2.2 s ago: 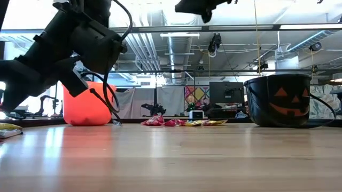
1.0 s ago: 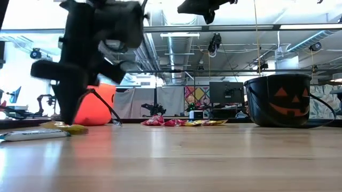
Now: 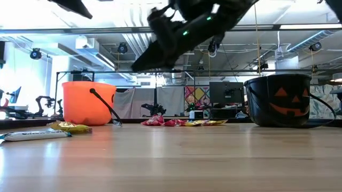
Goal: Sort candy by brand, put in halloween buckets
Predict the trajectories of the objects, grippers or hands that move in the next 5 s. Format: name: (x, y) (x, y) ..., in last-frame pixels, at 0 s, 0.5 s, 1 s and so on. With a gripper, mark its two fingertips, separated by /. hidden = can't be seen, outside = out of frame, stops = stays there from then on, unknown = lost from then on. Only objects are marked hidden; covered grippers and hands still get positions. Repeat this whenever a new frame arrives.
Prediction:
yellow candy packet: (69, 127) (70, 127) (70, 127) (71, 124) (100, 110) (193, 64) hidden hidden hidden hidden hidden
robot's left gripper: (91, 17)/(91, 17) (80, 22)/(80, 22) (79, 17)/(79, 17) (79, 17)/(79, 17) (81, 15)/(81, 15) (84, 17)/(84, 17) (89, 18)/(89, 18) (96, 13)/(96, 13) (86, 33)/(86, 33) (62, 62)/(62, 62) (23, 88)/(23, 88)
robot's right gripper: (131, 68)/(132, 69) (83, 99)/(89, 98) (71, 134)/(79, 129) (77, 137)/(79, 135) (106, 109)/(106, 108) (203, 57)/(203, 57) (261, 68)/(262, 68) (266, 73)/(274, 71) (228, 54)/(235, 56) (224, 56)/(231, 58) (224, 57)/(230, 59)

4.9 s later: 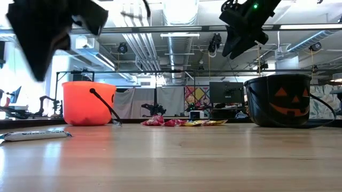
white and blue candy bar: (35, 135) (35, 135) (35, 135) (35, 135) (35, 135) (44, 135) (66, 133) stops
red Skittles packet: hidden hidden hidden hidden hidden hidden (47, 89) (73, 46) hidden hidden hidden
robot's left gripper: (38, 80)/(38, 80) (5, 97)/(4, 97) outside outside outside outside (67, 77)/(67, 77) outside outside outside outside
robot's right gripper: (224, 57)/(230, 59) (224, 57)/(230, 59) (224, 57)/(230, 59) (224, 57)/(230, 59) (224, 57)/(230, 59) (224, 57)/(230, 59) (224, 57)/(230, 59) (224, 58)/(230, 61) (224, 62)/(229, 64) (214, 54)/(220, 57) (214, 54)/(220, 57)

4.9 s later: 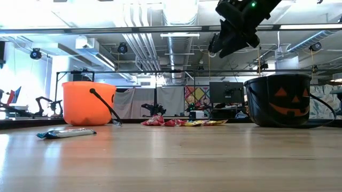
red Skittles packet: hidden hidden hidden hidden hidden hidden hidden (202, 19) (184, 11) (167, 3) hidden
robot's right gripper: (214, 54)/(220, 57) (222, 38)/(226, 52) outside outside outside outside (254, 57)/(254, 57) outside outside outside outside

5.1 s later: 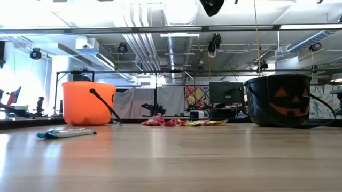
red Skittles packet: hidden hidden hidden hidden hidden hidden hidden hidden hidden (6, 125) (55, 54)
robot's left gripper: outside outside outside outside (64, 45)/(66, 41) (32, 81)/(29, 86) outside outside outside outside (81, 49)/(81, 49)
robot's right gripper: outside (170, 8)/(169, 21) (171, 8)/(169, 22) (190, 33)/(186, 43) (213, 18)/(206, 28) (218, 19)/(211, 29) stops

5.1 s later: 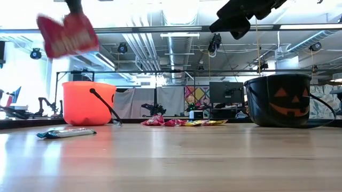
yellow candy packet: (193, 123) (193, 123) (193, 123) (193, 123) (193, 123) (193, 123) (193, 123) (193, 123) (193, 123) (192, 116) (189, 107)
red Skittles packet: (174, 123) (174, 123) (174, 123) (174, 123) (174, 123) (174, 123) (174, 123) (174, 123) (173, 123) (165, 122) (154, 123)
robot's left gripper: (76, 18)/(76, 18) outside outside outside outside outside outside outside outside stops
robot's right gripper: (218, 18)/(211, 30) (217, 18)/(211, 30) (215, 14)/(210, 28) (225, 20)/(222, 37) (279, 68)/(281, 79) (211, 68)/(215, 71) (194, 103)/(196, 101) (191, 123)/(194, 120) (190, 127)/(192, 126) (188, 113)/(188, 113) (186, 106)/(186, 106)

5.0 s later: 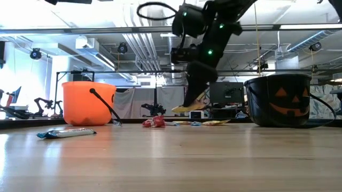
yellow candy packet: (189, 107) (181, 87) (192, 69) (261, 61) hidden hidden hidden hidden hidden hidden hidden
red Skittles packet: (154, 123) (154, 123) (154, 123) (154, 123) (154, 123) (154, 123) (154, 123) (154, 123) (152, 114) (141, 76) (127, 36)
robot's left gripper: (91, 2)/(91, 2) (92, 2)/(92, 3) (94, 4)/(94, 4) (94, 4)/(94, 4) (94, 4)/(94, 4) (94, 4)/(94, 4) (94, 4)/(94, 4) (94, 5)/(94, 5) (96, 6)/(96, 6) (98, 12)/(96, 11) (112, 28)/(105, 29)
robot's right gripper: (186, 106)/(186, 106) (166, 103)/(166, 103) (195, 64)/(195, 64) (258, 61)/(259, 61) (255, 64)/(261, 62) (162, 51)/(165, 54) (156, 102)/(160, 100) (152, 120)/(157, 119) (154, 122)/(154, 122) (141, 70)/(141, 70) (130, 35)/(130, 35)

